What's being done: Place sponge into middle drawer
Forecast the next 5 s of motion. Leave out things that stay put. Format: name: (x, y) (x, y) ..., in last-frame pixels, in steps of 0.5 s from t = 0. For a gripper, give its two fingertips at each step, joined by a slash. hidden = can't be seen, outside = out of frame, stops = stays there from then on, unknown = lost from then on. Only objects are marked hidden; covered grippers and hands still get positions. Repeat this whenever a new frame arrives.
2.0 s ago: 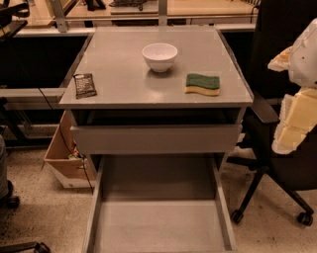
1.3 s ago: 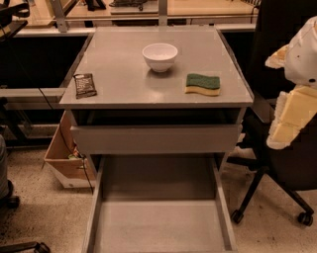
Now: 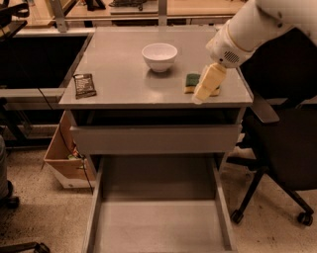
green and yellow sponge: (203, 85) (203, 85) (203, 85) (203, 86) (203, 91) (209, 95) (201, 126) (197, 133) (191, 144) (182, 156) (174, 164)
robot gripper: (197, 101)/(207, 46) (189, 98)/(202, 55) (187, 99)/(200, 61) (186, 101)/(195, 74) (188, 100)/(192, 81) (193, 104)/(195, 84) (187, 136)/(185, 112) (183, 143)/(182, 119) (176, 154)/(177, 130) (168, 163)/(171, 142) (160, 171)/(164, 150)

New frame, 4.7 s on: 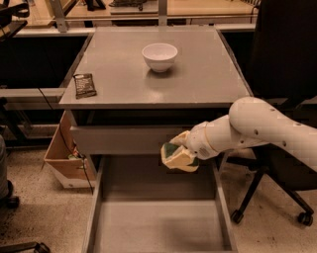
green and yellow sponge: (180, 157) (170, 168) (164, 175) (160, 180) (156, 186) (150, 194) (149, 200) (148, 204) stops
robot gripper: (166, 164)/(169, 143) (158, 174)/(161, 154) (152, 183)/(156, 162) (149, 187)/(154, 167) (144, 193)/(149, 173) (139, 200)/(144, 181) (138, 206)/(143, 188) (137, 210)/(143, 192) (138, 211)/(144, 192) (137, 215)/(148, 189) (139, 222)/(156, 182)

